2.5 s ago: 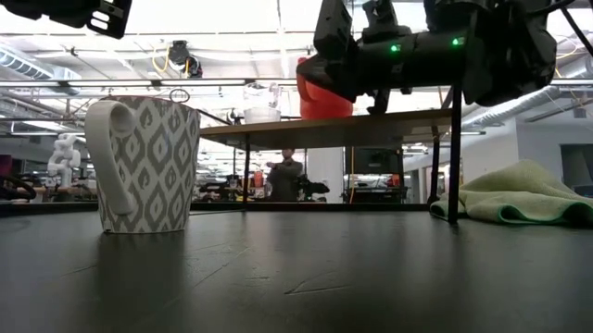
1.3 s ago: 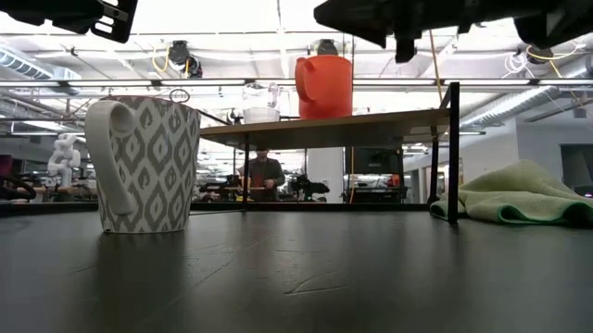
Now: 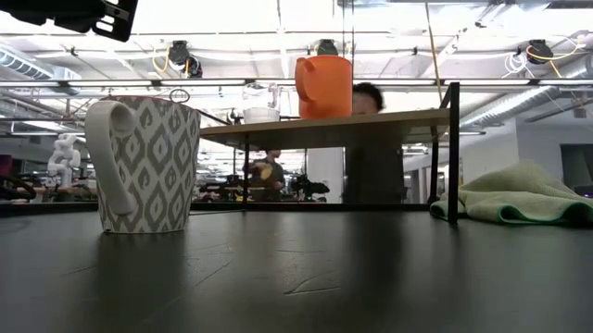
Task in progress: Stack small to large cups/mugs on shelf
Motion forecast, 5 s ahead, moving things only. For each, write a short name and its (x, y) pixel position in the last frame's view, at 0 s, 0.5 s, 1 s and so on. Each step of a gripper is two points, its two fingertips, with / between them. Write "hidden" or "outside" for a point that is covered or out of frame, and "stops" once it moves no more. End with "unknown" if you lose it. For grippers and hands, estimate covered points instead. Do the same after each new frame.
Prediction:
right gripper: outside outside outside outside outside (461, 7)/(457, 0) (487, 3)/(484, 0) (514, 7)/(511, 0) (514, 13)/(511, 3) (504, 25)/(503, 14) (494, 41)/(494, 30)

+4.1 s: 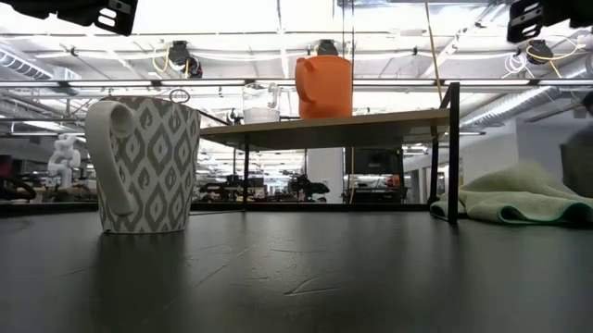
left gripper: (131, 9)/(136, 1) (131, 9)/(136, 1) (131, 10)/(137, 1) (125, 7)/(130, 1) (116, 12)/(120, 8) (108, 33)/(113, 28) (101, 55)/(106, 48) (98, 65)/(104, 57) (102, 43)/(107, 38) (111, 35)/(115, 31) (134, 32)/(138, 28)
right gripper: (513, 14)/(511, 4) (502, 27)/(501, 16) (492, 48)/(492, 37) (492, 60)/(494, 49) (493, 59)/(498, 48) (493, 57)/(498, 46) (493, 55)/(498, 43) (493, 57)/(498, 46) (493, 51)/(498, 39) stops

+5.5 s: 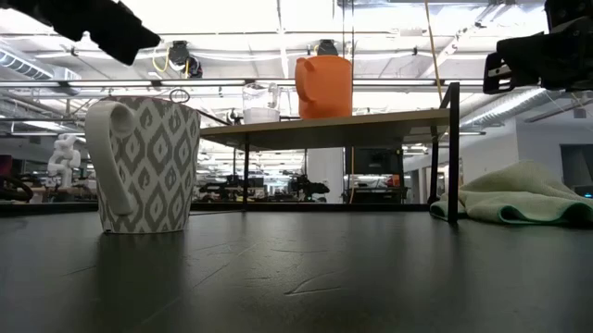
grey and white patterned mug: (145, 164) (145, 164) (145, 164) (145, 164) (145, 164) (145, 164) (145, 164) (145, 164) (145, 164) (130, 162) (121, 144)
left gripper: (157, 43)/(160, 39) (166, 67)/(169, 48) (165, 86)/(178, 68) (164, 105)/(186, 87) (165, 115)/(193, 95) (173, 105)/(196, 84) (167, 118)/(189, 104) (165, 128)/(184, 115) (168, 127)/(180, 119) (168, 121)/(177, 116) (164, 106)/(172, 103)

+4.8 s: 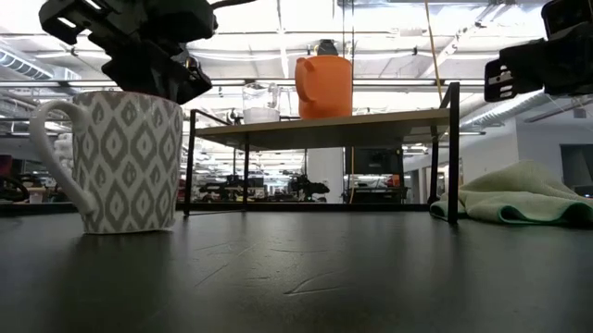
grey and white patterned mug: (119, 161) (125, 119) (143, 81) (155, 68) (155, 100) (183, 65) (219, 37) (269, 11) (312, 0) (337, 0) (357, 0)
left gripper: (168, 117)/(175, 114) (159, 90)/(167, 86) (155, 47)/(162, 43) (149, 33)/(155, 29) (144, 66)/(150, 62) (171, 51)/(177, 47) (207, 28)/(213, 24) (258, 7)/(263, 5) (299, 0)/(305, 0) (325, 0)/(331, 0) (346, 0)/(351, 0)

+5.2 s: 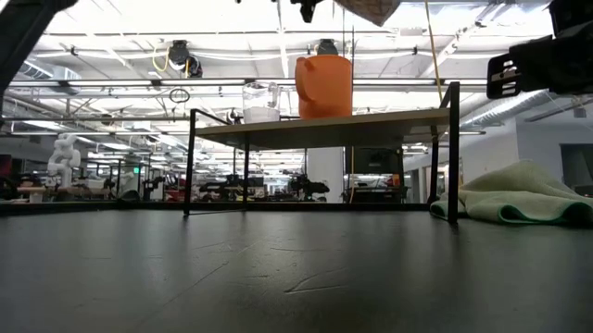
grey and white patterned mug: (366, 0) (372, 0) (361, 20) (348, 41) (343, 43) (344, 42) (344, 59) (346, 76) (347, 82) (347, 82) (351, 76)
orange mug: (324, 88) (324, 88) (319, 88) (294, 91) (283, 92) stops
left gripper: (354, 0)/(359, 0) (360, 0)/(366, 0) (351, 11)/(356, 8) (339, 26)/(345, 23) (335, 26)/(341, 22) (335, 25)/(342, 21) (335, 43)/(341, 39) (334, 62)/(340, 58) (335, 68)/(342, 65) (335, 68)/(342, 65) (339, 61)/(346, 57)

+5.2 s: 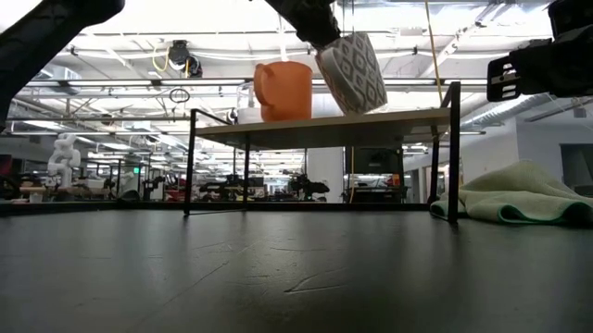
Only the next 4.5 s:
grey and white patterned mug: (352, 74) (341, 60) (315, 58) (309, 97) (317, 105) (322, 104) (317, 131) (313, 153) (318, 161) (319, 162)
left gripper: (341, 57)/(347, 54) (342, 40)/(348, 36) (334, 26)/(341, 23) (334, 61)/(341, 57) (337, 67)/(345, 64) (340, 66)/(347, 62) (341, 92)/(348, 88) (341, 112)/(348, 108) (341, 118)/(353, 112) (339, 120)/(358, 112)

